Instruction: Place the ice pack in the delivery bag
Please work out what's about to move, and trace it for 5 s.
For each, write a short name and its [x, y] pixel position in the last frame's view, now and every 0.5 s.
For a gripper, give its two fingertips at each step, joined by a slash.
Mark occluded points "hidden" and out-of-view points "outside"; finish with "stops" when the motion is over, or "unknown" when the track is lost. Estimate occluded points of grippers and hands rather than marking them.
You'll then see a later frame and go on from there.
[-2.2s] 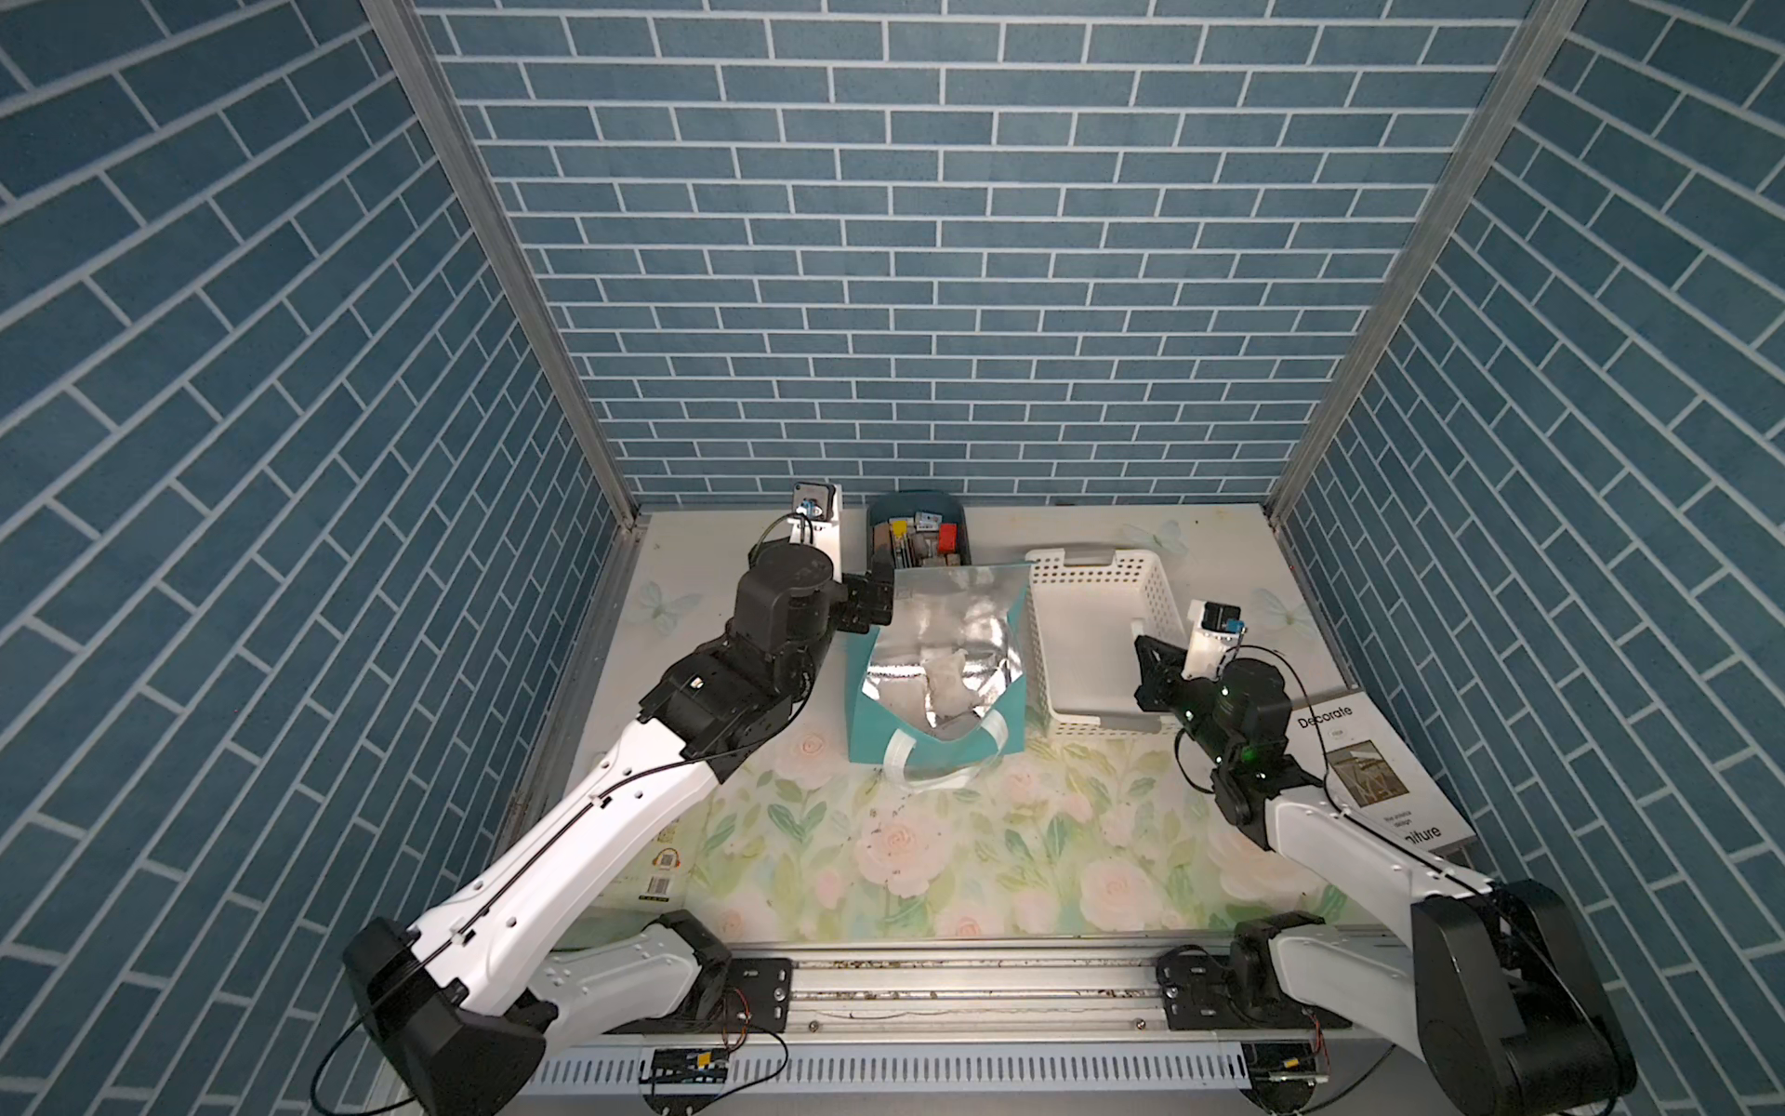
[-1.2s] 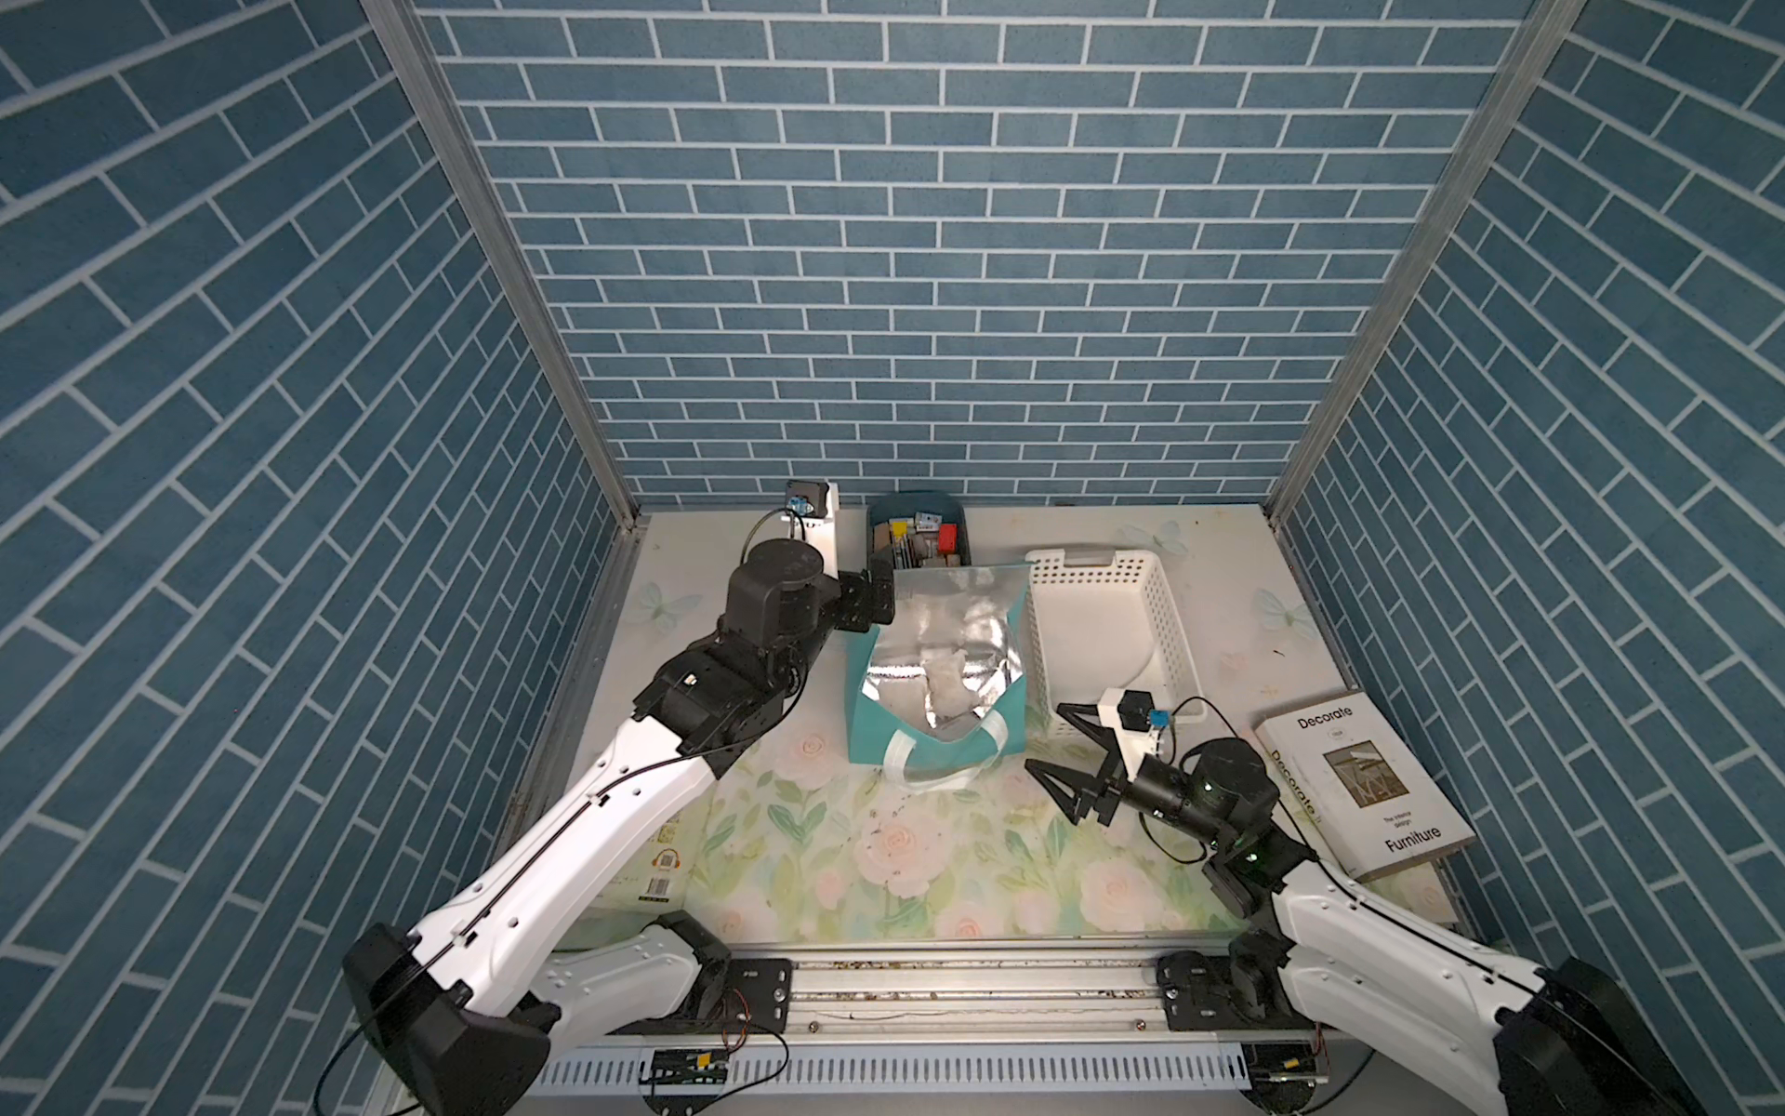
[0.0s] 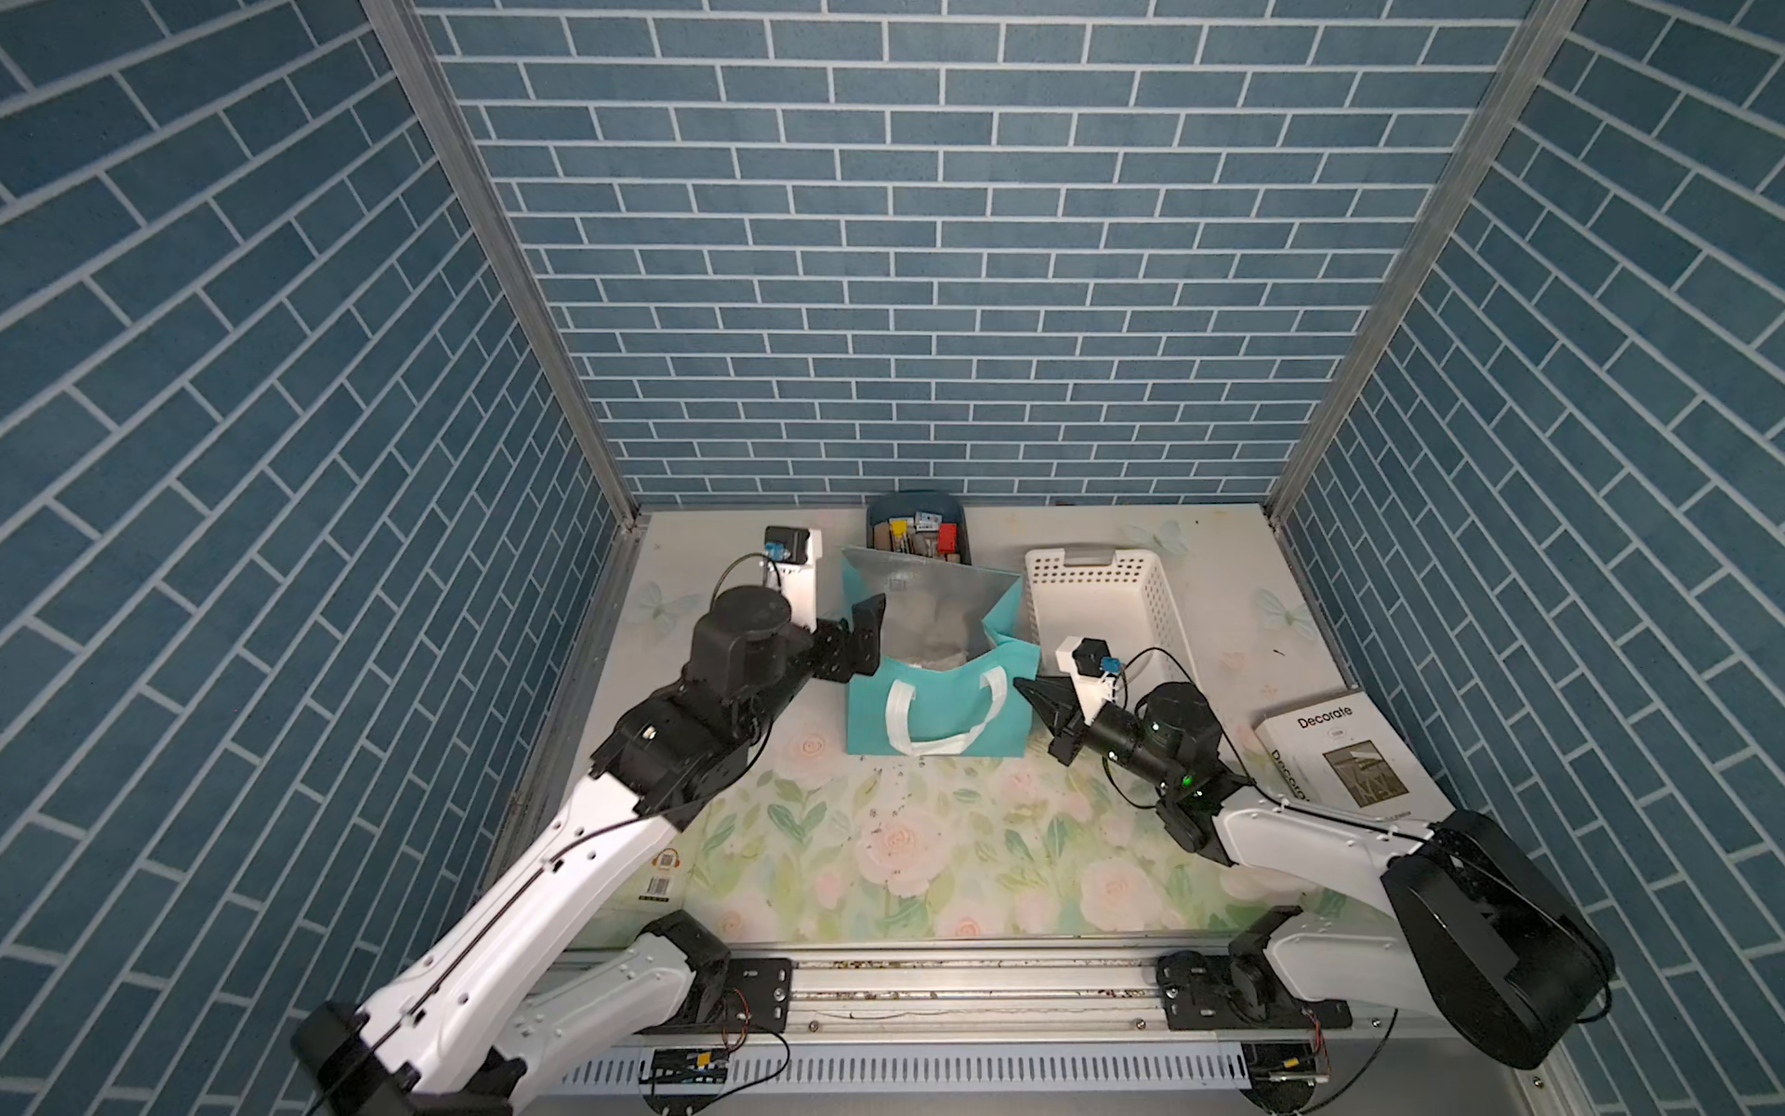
teal insulated delivery bag: [937, 656] [940, 657] [943, 658] [948, 660] [955, 660] [959, 658] [961, 660] [966, 661] [979, 660] [985, 658] [991, 667]
robot's left gripper: [808, 589]/[883, 600] [833, 709]/[889, 716] [850, 725]/[899, 735] [891, 716]/[906, 721] [917, 734]/[918, 735] [843, 698]/[888, 708] [815, 692]/[866, 696] [834, 655]/[882, 664] [882, 658]/[912, 672] [893, 673]/[915, 683] [919, 714]/[945, 731]
robot's right gripper: [1017, 680]/[1018, 679] [1030, 669]/[1031, 668] [1029, 667]/[1030, 666] [1028, 658]/[1029, 657] [1031, 635]/[1032, 634] [1032, 637]/[1033, 636] [1035, 638]/[1037, 637] [1024, 648]/[1044, 638] [1048, 692]/[1081, 676] [1064, 726]/[1100, 711] [1053, 736]/[1088, 719]

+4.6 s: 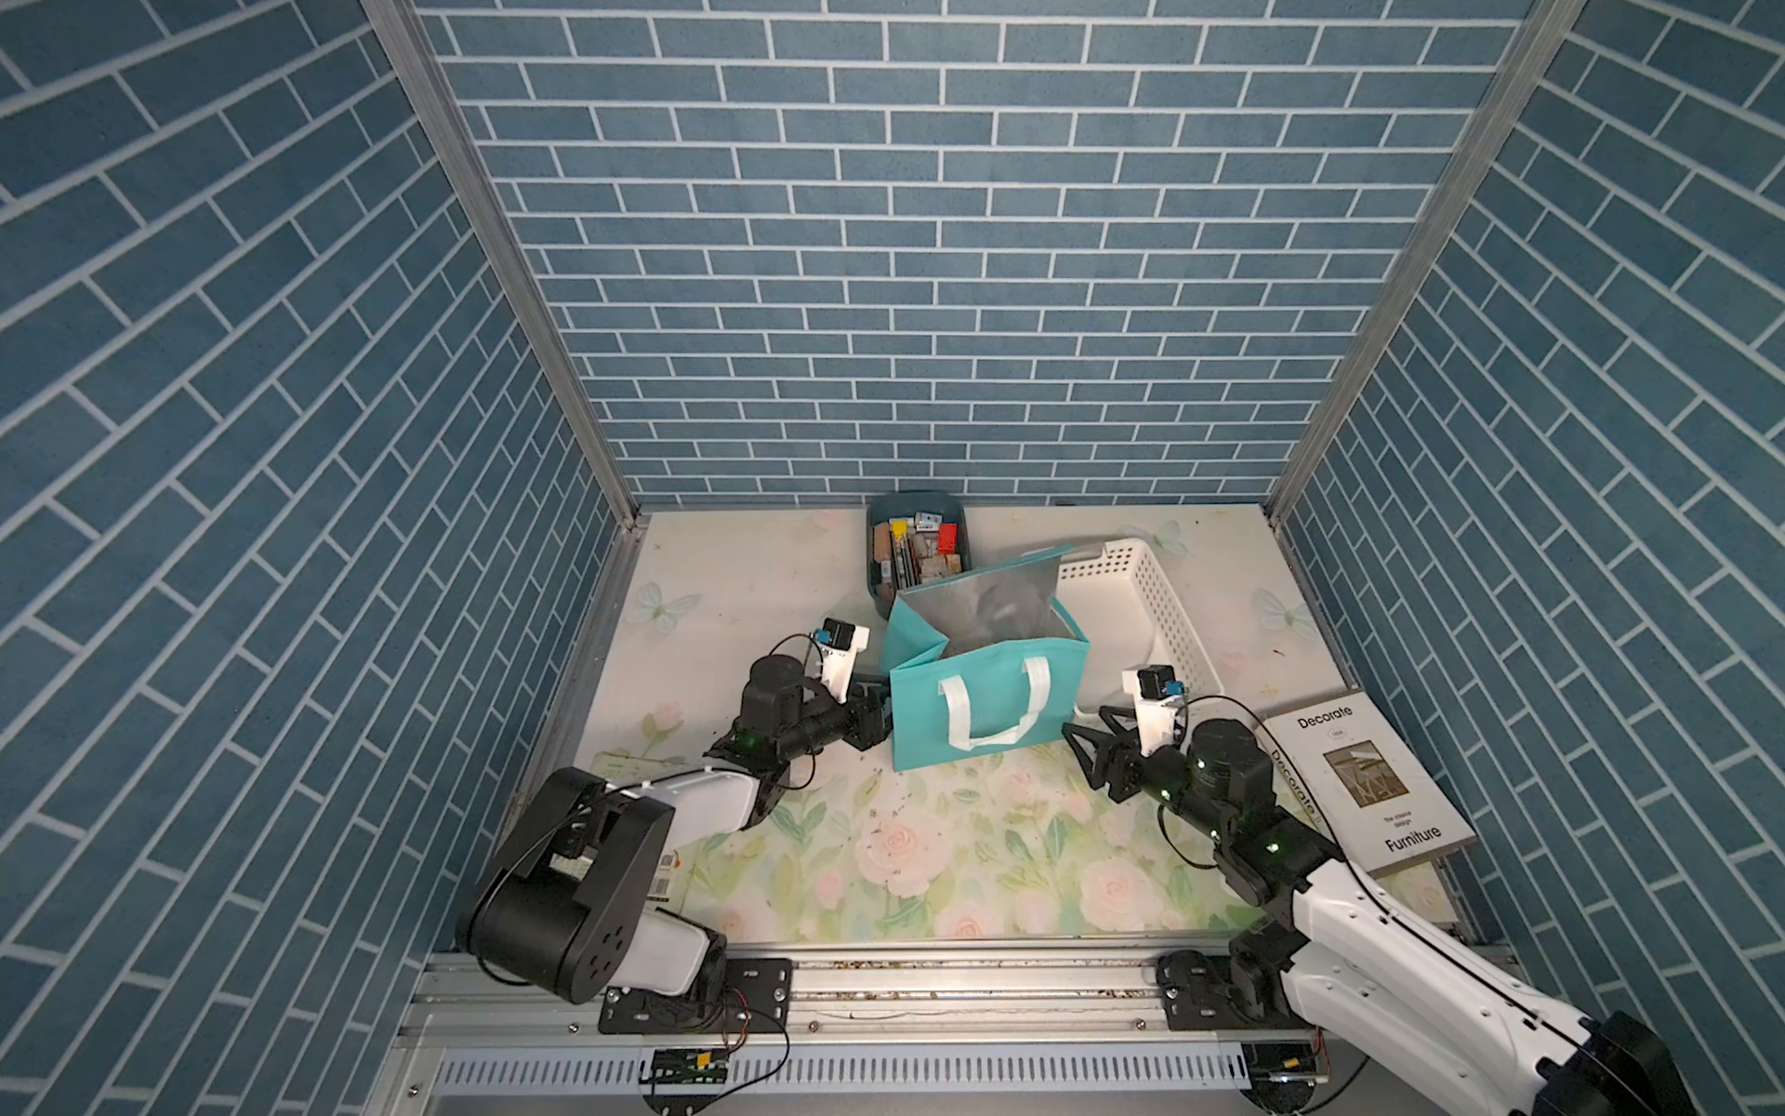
robot's left gripper: [894, 683]/[916, 694] [926, 719]/[953, 736] [879, 696]/[919, 713] [852, 687]/[894, 705] [897, 676]/[926, 702] [917, 685]/[939, 711] [924, 700]/[945, 723] [925, 715]/[947, 740] [928, 721]/[951, 749] [930, 708]/[949, 726] [948, 708]/[952, 711]
robot's right gripper: [1063, 728]/[1099, 713] [1049, 738]/[1084, 721] [1040, 747]/[1074, 725] [1022, 759]/[1054, 733] [995, 761]/[1025, 732] [984, 748]/[1023, 715] [970, 720]/[1010, 690] [963, 704]/[997, 679] [959, 698]/[984, 678] [968, 684]/[993, 667] [967, 685]/[992, 667]

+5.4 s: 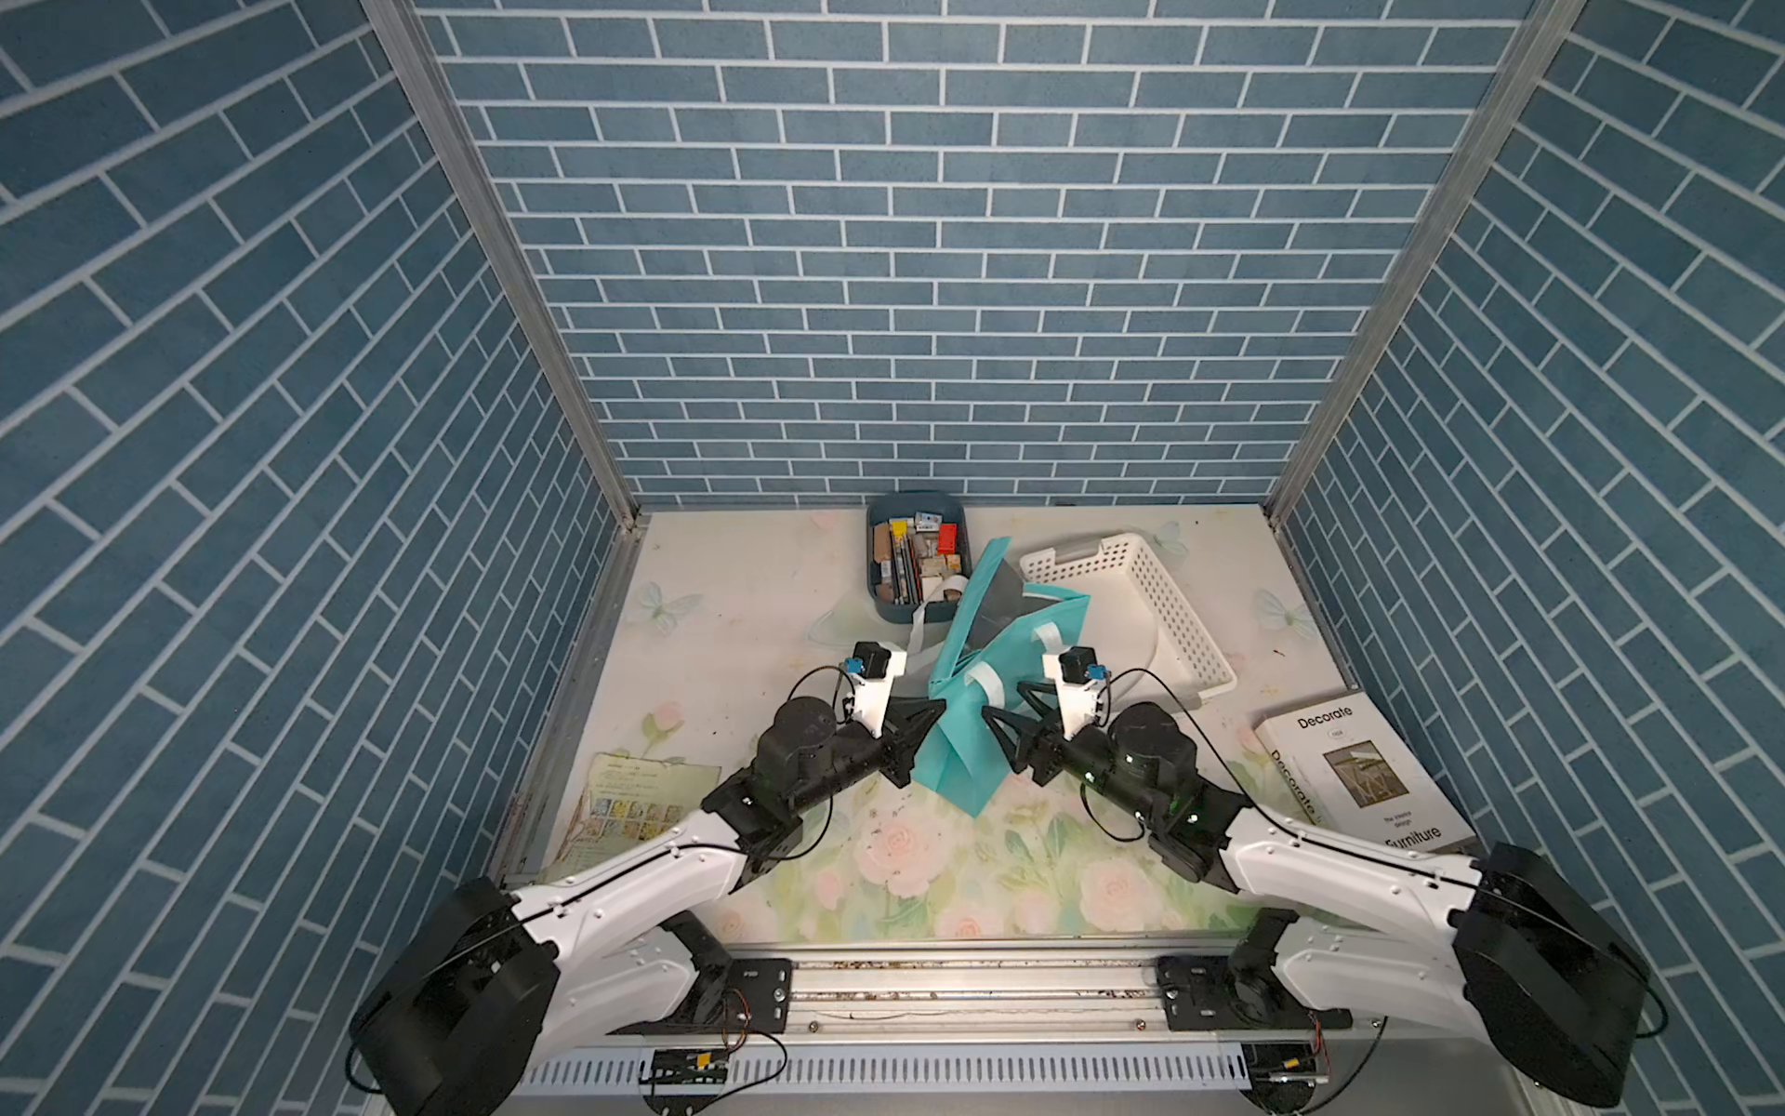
robot's right gripper: [983, 710]/[1017, 687] [1026, 683]/[1061, 673] [975, 639]/[998, 669] [952, 636]/[971, 664] [953, 642]/[956, 647] [960, 647]/[961, 648] [973, 651]/[973, 652] [960, 661]/[960, 662] stops

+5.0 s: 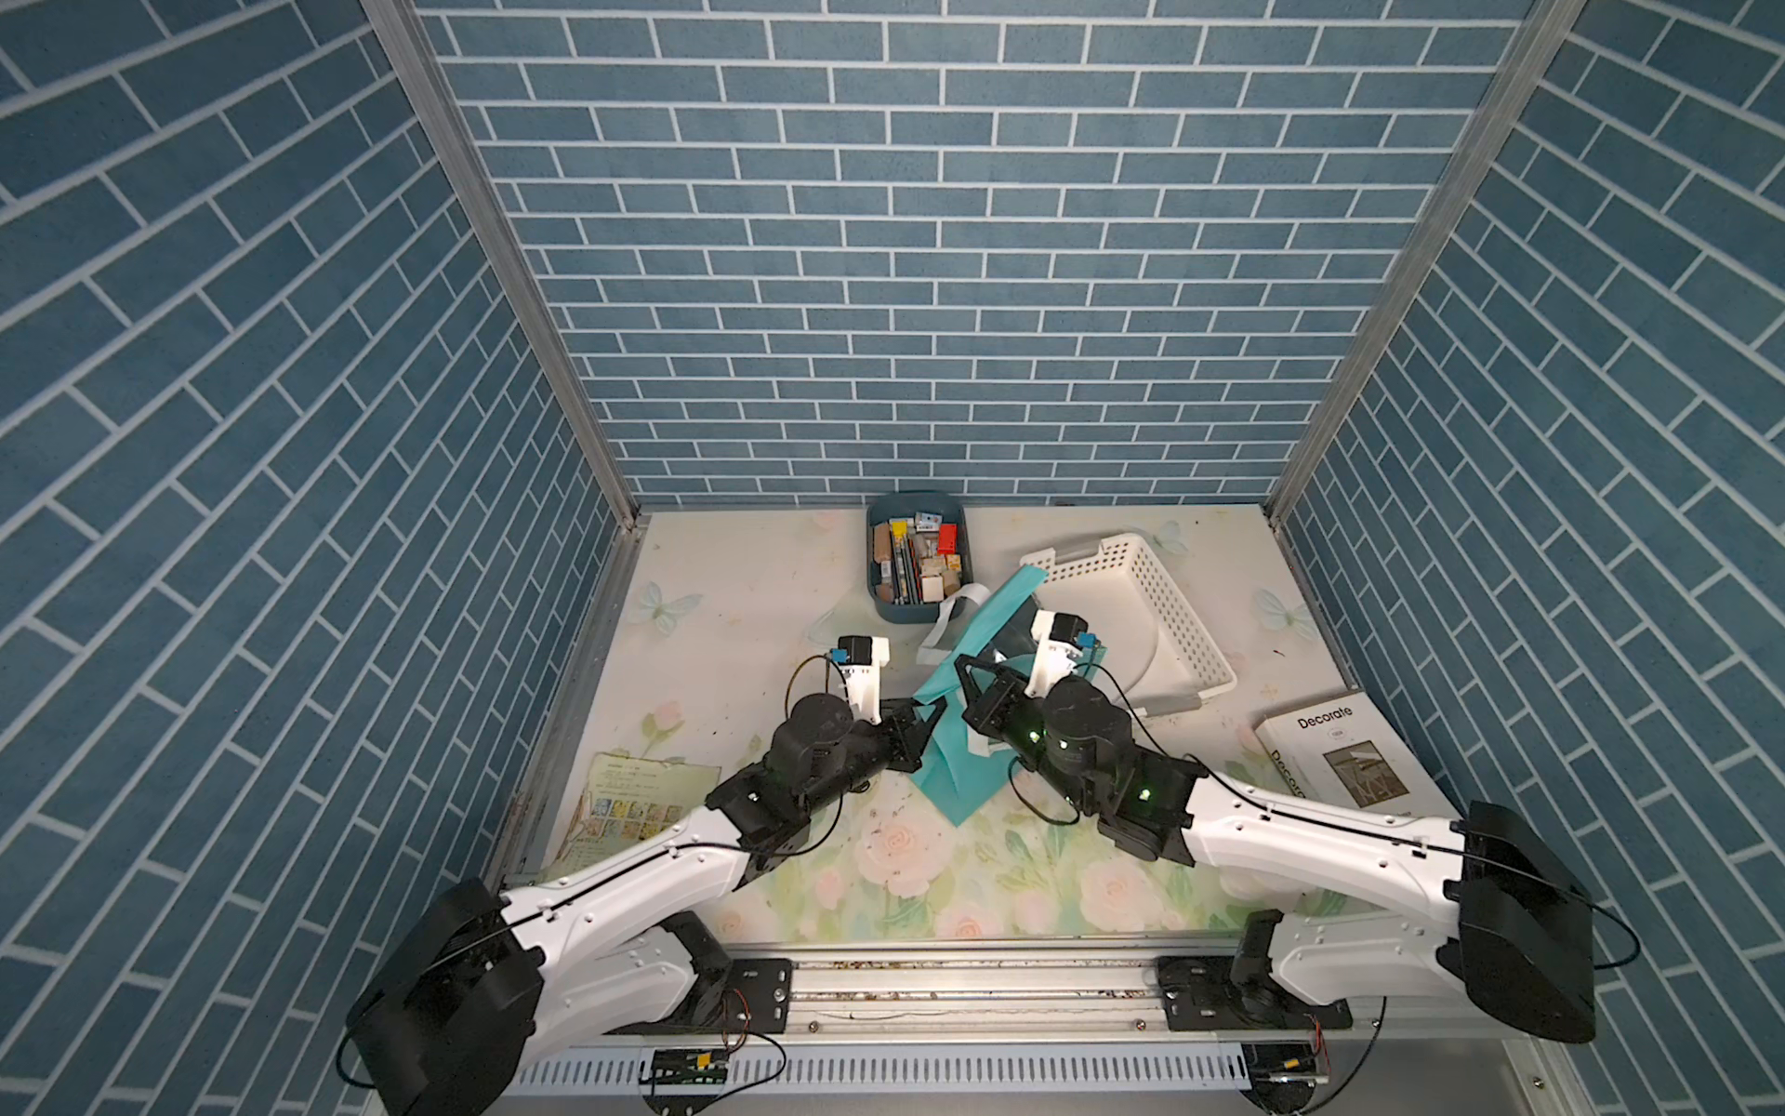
robot's left gripper: [940, 700]/[942, 700] [921, 698]/[923, 698] [929, 708]/[930, 708] [932, 713]/[933, 713] [906, 714]/[910, 714] [867, 691]/[899, 694] [899, 672]/[946, 683] [907, 696]/[935, 702] [927, 702]/[929, 702] stops
robot's right gripper: [958, 661]/[959, 661] [941, 665]/[942, 665] [949, 673]/[949, 673] [943, 669]/[944, 669] [942, 667]/[942, 667] [946, 665]/[947, 665] [944, 668]/[945, 668] [945, 673]/[945, 673] [945, 676]/[949, 675] [968, 664]/[999, 661] [960, 642]/[986, 641]

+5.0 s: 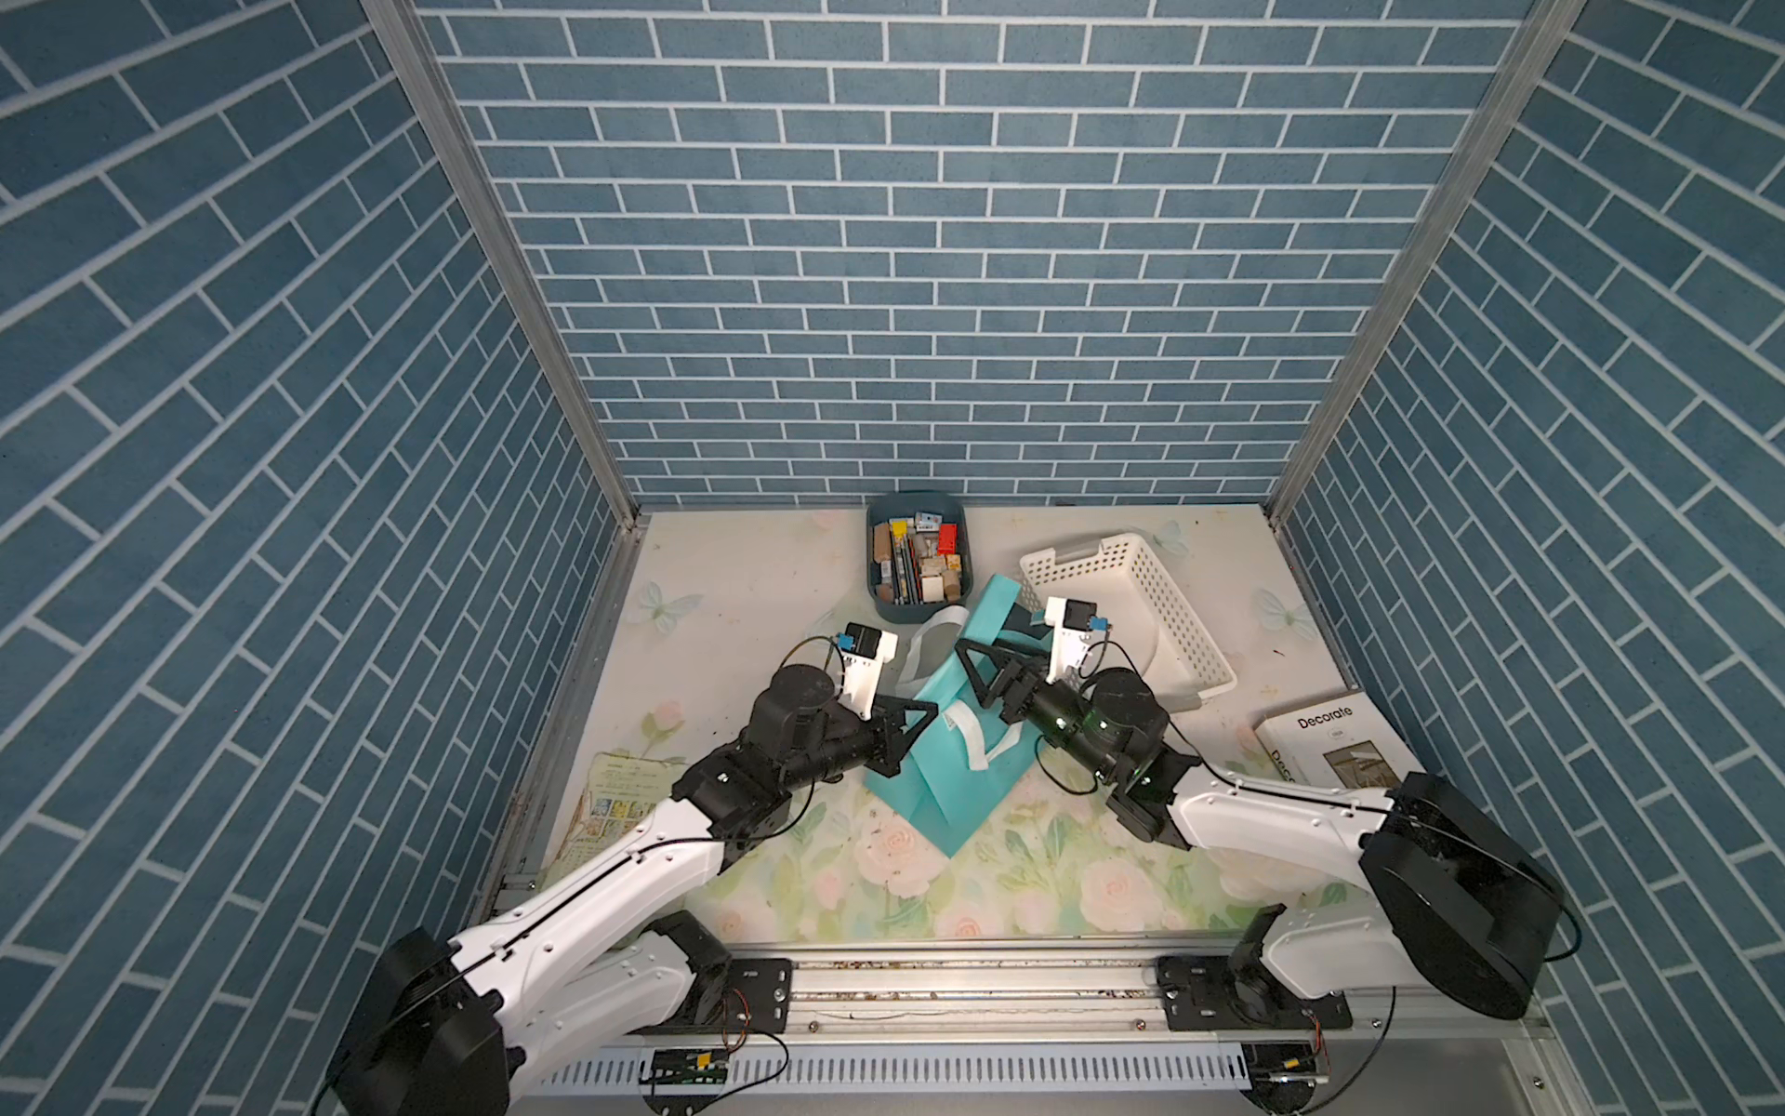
robot's left gripper: [936, 710]/[937, 711] [943, 718]/[945, 718] [937, 717]/[938, 718] [934, 722]/[949, 729] [899, 668]/[945, 684] [939, 634]/[987, 649] [968, 642]/[1010, 657] [961, 633]/[1005, 650] [941, 603]/[992, 625] [964, 595]/[1014, 625] [958, 581]/[1007, 616]
robot's right gripper: [960, 642]/[986, 641] [963, 634]/[977, 635] [1014, 631]/[1020, 633] [1024, 630]/[1033, 633] [1037, 632]/[1074, 627] [1038, 664]/[1084, 632] [1013, 659]/[1025, 636] [1002, 659]/[1013, 635] [1009, 652]/[1016, 637] [1013, 645]/[1027, 624] [1016, 644]/[1035, 619]

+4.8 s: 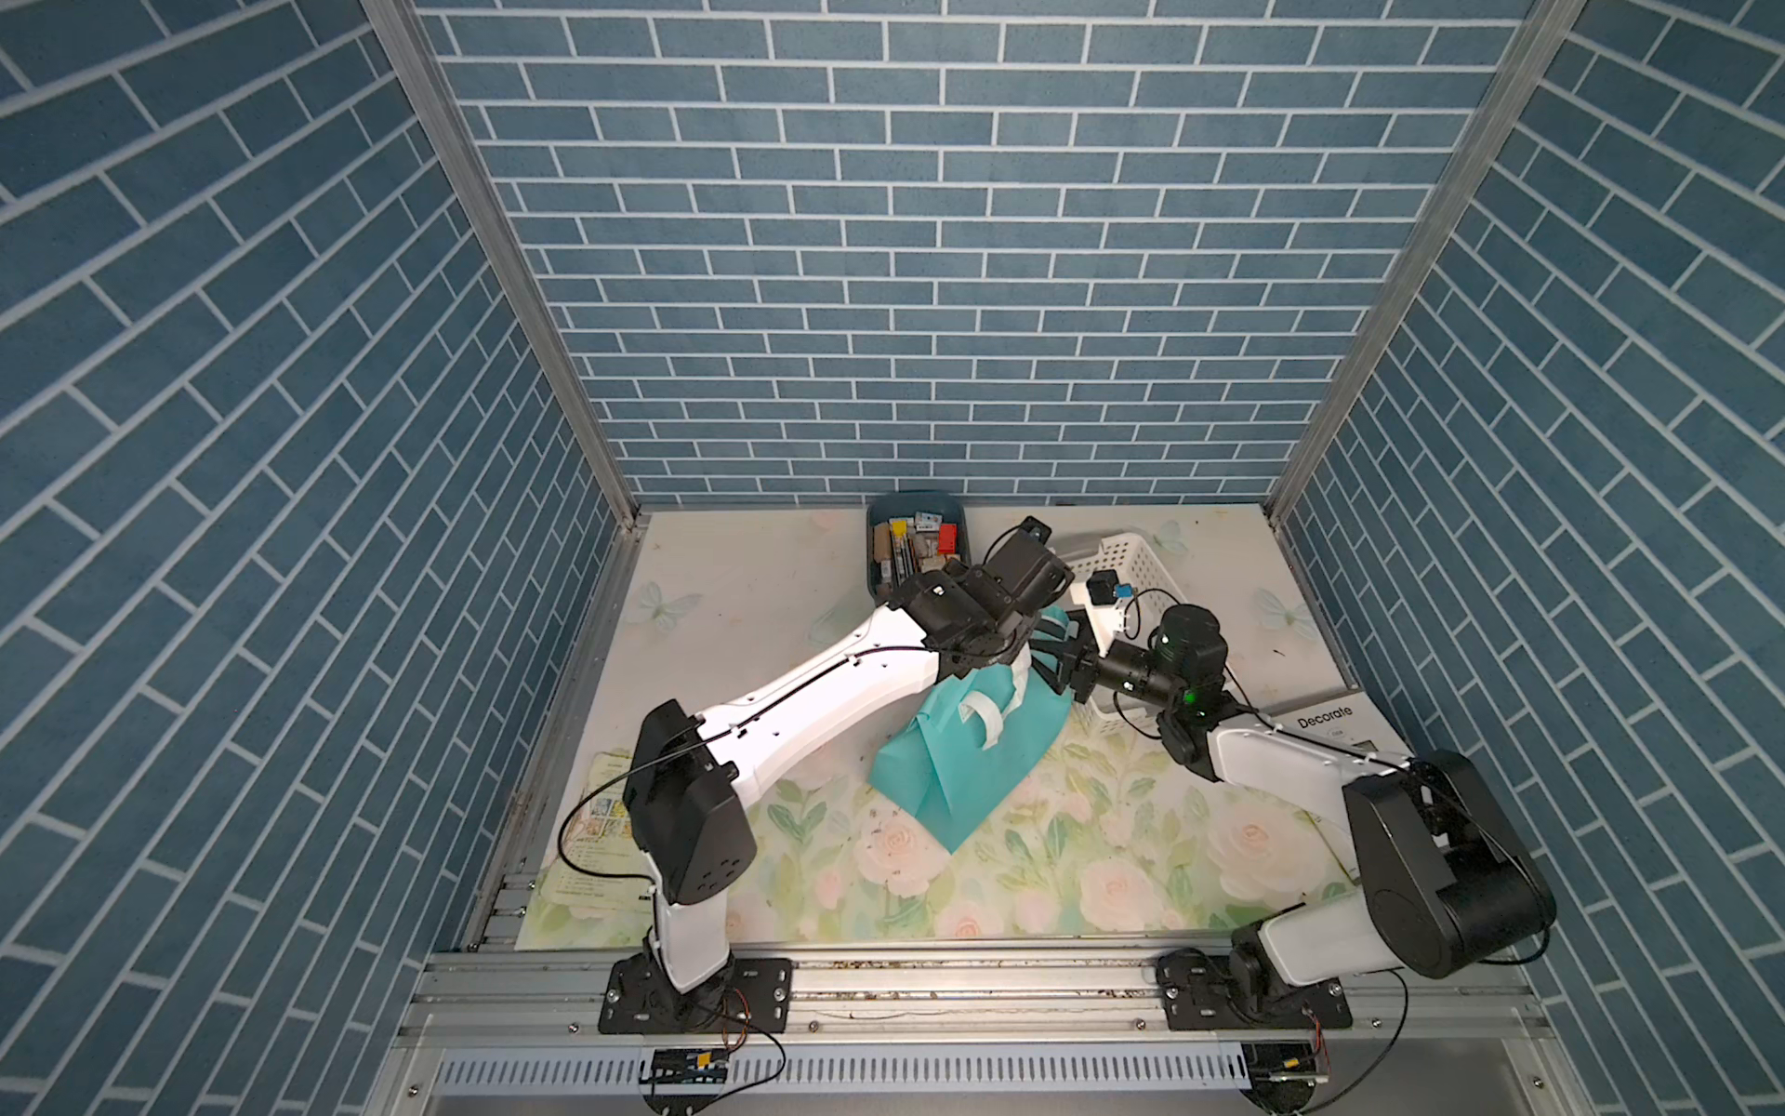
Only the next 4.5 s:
robot's left gripper: [956, 584]/[1005, 616] [954, 577]/[1001, 614] [977, 584]/[1002, 608] [982, 582]/[997, 598] [992, 594]/[993, 595] [1002, 594]/[1003, 595] [1006, 599]/[1008, 600] [1007, 599]/[1008, 600] [1006, 607]/[1007, 608] [1014, 612]/[1015, 613]
robot's right gripper: [1015, 643]/[1033, 620] [1017, 645]/[1039, 618] [1018, 646]/[1040, 620] [1019, 644]/[1043, 619] [1028, 660]/[1055, 631] [1059, 668]/[1103, 626] [1038, 634]/[1064, 609] [1030, 634]/[1040, 623] [1015, 632]/[1016, 628] [996, 619]/[997, 618]

